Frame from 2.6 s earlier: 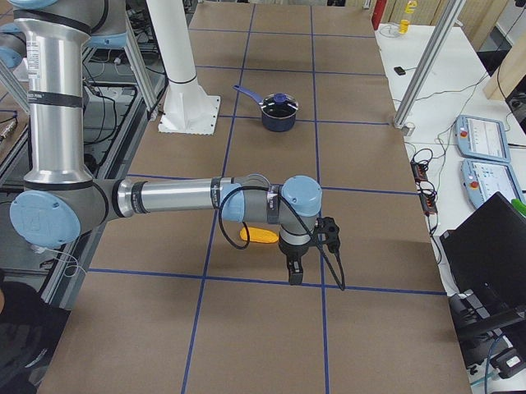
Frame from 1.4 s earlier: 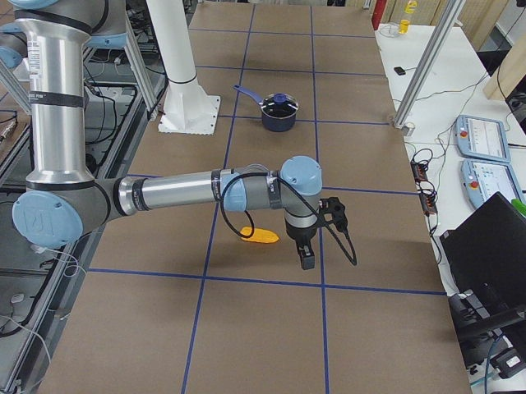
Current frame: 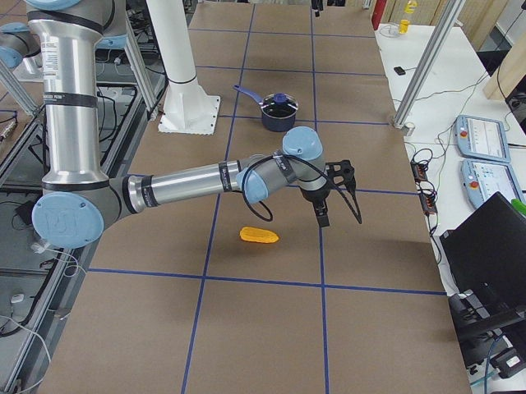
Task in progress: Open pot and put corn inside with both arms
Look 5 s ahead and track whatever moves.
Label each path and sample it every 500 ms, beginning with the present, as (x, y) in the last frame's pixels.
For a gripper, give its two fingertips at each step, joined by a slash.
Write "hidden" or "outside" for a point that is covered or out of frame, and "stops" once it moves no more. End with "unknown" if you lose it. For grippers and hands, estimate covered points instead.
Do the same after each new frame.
glass lid with blue knob: (279, 103) (279, 103) (279, 103) (279, 103) (279, 103) (279, 103) (281, 91) (284, 69) (286, 43) (285, 34) (284, 38)
robot's left gripper: (321, 10)/(317, 16) (318, 39)/(318, 45) (303, 66)/(302, 74) (285, 81)/(283, 92) (282, 93)/(280, 105) (282, 94)/(281, 106) (282, 91)/(281, 99) (286, 63)/(283, 70) (291, 31)/(286, 38) (286, 23)/(280, 28) (287, 32)/(281, 37)
robot's right gripper: (320, 199)/(325, 224) (317, 193)/(320, 216) (315, 193)/(317, 216) stops

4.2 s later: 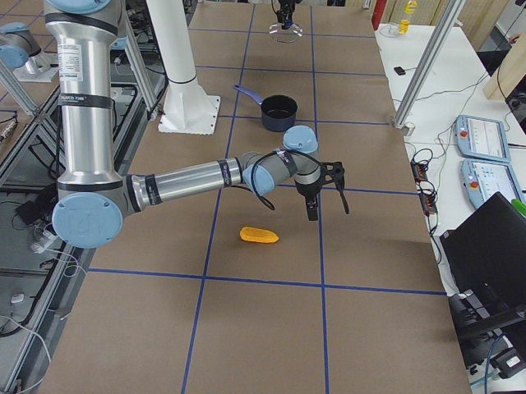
glass lid with blue knob: (286, 31) (285, 35) (284, 39) (283, 44) stops
yellow corn cob: (259, 236) (259, 236) (259, 236) (259, 236) (259, 236) (259, 236) (259, 236) (259, 236) (259, 236) (259, 236) (266, 215)
robot's left gripper: (290, 24)/(284, 30) (287, 27)/(281, 32) (286, 34)/(280, 39) (287, 36)/(281, 41) (289, 35)/(281, 42) (297, 15)/(290, 22) outside outside stops
robot's right gripper: (313, 196)/(315, 219) (312, 197)/(314, 219) (312, 197)/(314, 220) (312, 197)/(314, 219) (312, 197)/(314, 219) (311, 197)/(314, 219) (309, 199)/(311, 222) (290, 214)/(291, 236) (270, 220)/(268, 241) (260, 227)/(259, 247) (261, 226)/(261, 235)

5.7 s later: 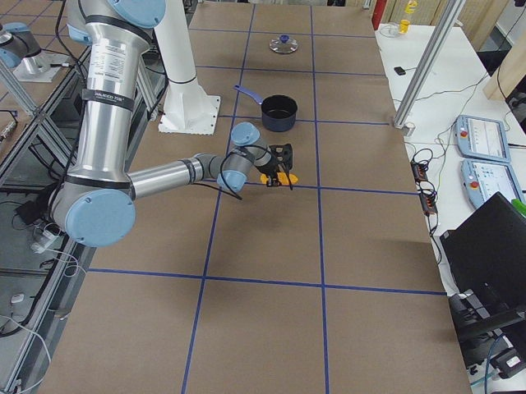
yellow corn cob: (279, 178) (278, 156) (278, 134) (278, 112) stops
robot's right gripper: (280, 174)/(280, 183) (294, 130)/(293, 138) (288, 108)/(286, 115) (280, 108)/(278, 115) (292, 102)/(289, 116) (326, 118)/(327, 133) (342, 165)/(350, 184) (321, 222)/(330, 246) (292, 254)/(295, 283) (286, 258)/(286, 288) (284, 260)/(284, 290)

